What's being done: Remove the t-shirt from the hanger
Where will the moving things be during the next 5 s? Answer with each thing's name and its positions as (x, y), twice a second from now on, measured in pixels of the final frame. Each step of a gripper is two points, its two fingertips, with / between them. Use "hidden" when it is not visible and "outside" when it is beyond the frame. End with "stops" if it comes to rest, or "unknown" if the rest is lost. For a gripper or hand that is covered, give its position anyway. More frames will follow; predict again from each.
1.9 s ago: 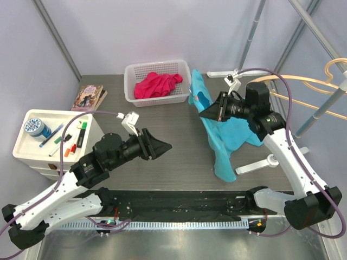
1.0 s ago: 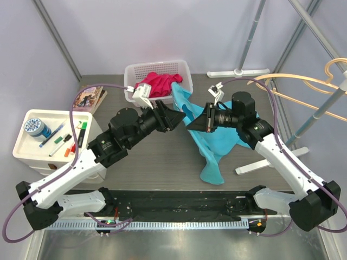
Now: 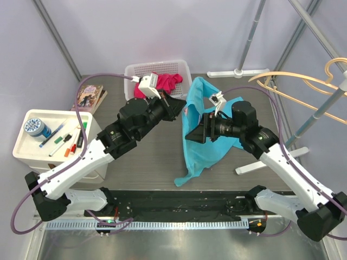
turquoise t-shirt: (208, 132) (205, 135) (201, 138) (199, 135) (198, 123) (198, 119) (195, 124) (195, 121) (197, 120) (194, 122) (188, 125)
pink hanger: (192, 122) (189, 125) (185, 128) (183, 124) (184, 109) (180, 103) (176, 107) (177, 103) (179, 100) (177, 104) (181, 115)
robot's left gripper: (183, 100)/(184, 100) (174, 102)/(175, 102) (174, 108)/(175, 108) (168, 100)/(169, 100) (171, 81)/(171, 81) (169, 76)/(169, 76) (159, 73)/(159, 73) (157, 71)/(158, 70) (153, 55)/(153, 54) (154, 59)/(154, 59) (163, 71)/(164, 71)
robot's right gripper: (186, 137)/(194, 133) (197, 126)/(204, 124) (185, 117)/(194, 112) (191, 142)/(200, 133) (180, 168)/(188, 159) (181, 163)/(181, 163) (186, 169)/(187, 168) (185, 171)/(185, 171) (196, 177)/(196, 177) (186, 178)/(186, 178) (179, 155)/(184, 144)

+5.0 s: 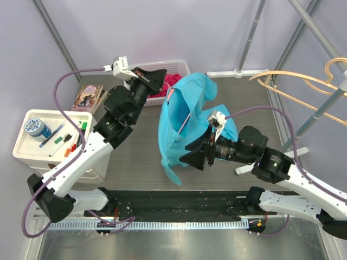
turquoise t-shirt: (189, 123) (187, 140) (187, 139) (188, 137) (189, 130) (190, 122) (192, 117) (193, 120) (191, 127) (183, 134) (173, 146)
pink hanger: (181, 114) (179, 126) (179, 126) (179, 120) (179, 114) (181, 109) (182, 103) (176, 101) (163, 110) (142, 138) (129, 154)
robot's left gripper: (163, 69)/(163, 69) (169, 79)/(170, 79) (171, 81)/(172, 81) (171, 80)/(171, 80) (172, 75)/(172, 75) (167, 68)/(167, 68) (165, 63)/(165, 63) (160, 50)/(160, 50) (151, 51)/(152, 51) (140, 83)/(140, 83) (126, 99)/(126, 99)
robot's right gripper: (179, 158)/(184, 148) (162, 149)/(170, 136) (165, 151)/(168, 144) (160, 138)/(160, 138) (149, 160)/(153, 153) (171, 166)/(177, 154) (166, 162)/(166, 162) (171, 178)/(171, 178) (186, 171)/(186, 171) (182, 151)/(191, 148) (182, 151)/(194, 145)

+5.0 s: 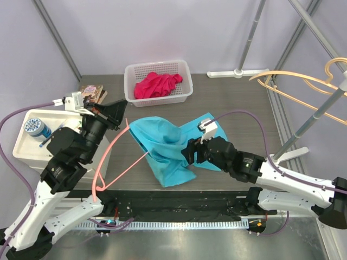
turquoise t-shirt: (173, 146) (173, 149) (173, 150) (173, 150) (181, 151) (182, 152) (183, 151) stops
pink hanger: (129, 154) (131, 155) (130, 155) (131, 154) (132, 155) (137, 152) (142, 153) (144, 153) (145, 147) (154, 138) (162, 130)
robot's left gripper: (126, 99)/(126, 99) (131, 100)/(132, 100) (130, 102)/(131, 102) (130, 102)/(131, 102) (125, 104)/(125, 104) (125, 104)/(125, 104) (132, 105)/(133, 105) (134, 109)/(135, 109) (133, 111)/(134, 111) (112, 129)/(122, 133) (137, 148)/(144, 152)
robot's right gripper: (182, 151)/(194, 145) (169, 139)/(180, 131) (168, 148)/(176, 139) (175, 131)/(175, 131) (216, 121)/(216, 121) (191, 139)/(204, 137) (153, 143)/(160, 142) (133, 142)/(139, 144) (130, 137)/(130, 137) (143, 131)/(143, 131) (152, 119)/(152, 119)

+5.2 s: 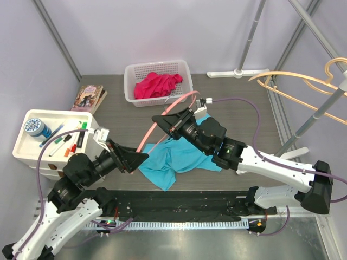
pink hanger: (164, 128) (170, 127) (164, 124) (163, 122) (169, 108) (203, 65) (249, 40) (279, 48) (279, 58) (283, 61) (288, 62)
robot's left gripper: (141, 150)/(148, 153) (145, 150)/(146, 151) (142, 143)/(143, 144) (142, 143)/(143, 143) (138, 143)/(143, 144) (111, 146)/(118, 149) (109, 149)/(116, 151) (114, 150)/(121, 151) (117, 150)/(124, 151) (121, 151)/(128, 151) (126, 151)/(133, 151)
robot's right gripper: (154, 117)/(154, 117) (157, 114)/(160, 120) (139, 137)/(144, 138) (135, 137)/(138, 137) (136, 135)/(136, 135) (167, 72)/(167, 72) (215, 32)/(215, 32) (248, 34)/(248, 34) (246, 41)/(247, 45) (249, 47)/(257, 65) (226, 90)/(241, 93)

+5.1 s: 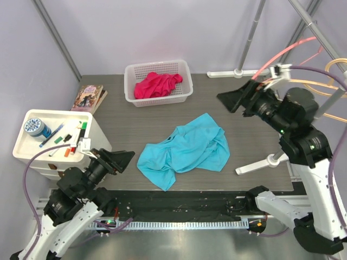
turquoise t-shirt: (184, 151) (184, 151) (182, 152) (172, 157) (154, 150) (173, 157) (171, 155) (170, 153) (172, 148) (173, 122) (158, 85)
robot's left gripper: (126, 151)/(134, 151) (126, 152)/(133, 152) (122, 152)/(129, 152) (122, 153)/(130, 152) (121, 153)/(128, 152) (121, 153)/(129, 153) (119, 154)/(127, 153) stops
robot's right gripper: (217, 95)/(232, 96) (171, 157)/(188, 149) (174, 158)/(188, 146) (167, 155)/(167, 155) (178, 138)/(178, 138) (187, 148)/(193, 145) (172, 158)/(187, 148) (167, 165)/(181, 154) (177, 157)/(178, 156) (179, 115)/(182, 114) (161, 61)/(164, 61)

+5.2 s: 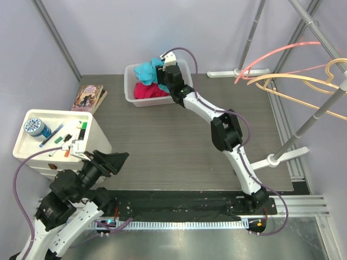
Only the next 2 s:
turquoise t-shirt: (153, 73) (159, 82) stops
robot's left gripper: (119, 153)/(128, 152) (131, 152)/(140, 151) (141, 153)/(149, 151) (151, 160)/(158, 158) (152, 163)/(158, 161)
robot's right gripper: (157, 74)/(168, 71) (161, 73)/(178, 68) (167, 108)/(187, 103) (190, 151)/(206, 150) (197, 158)/(208, 161)

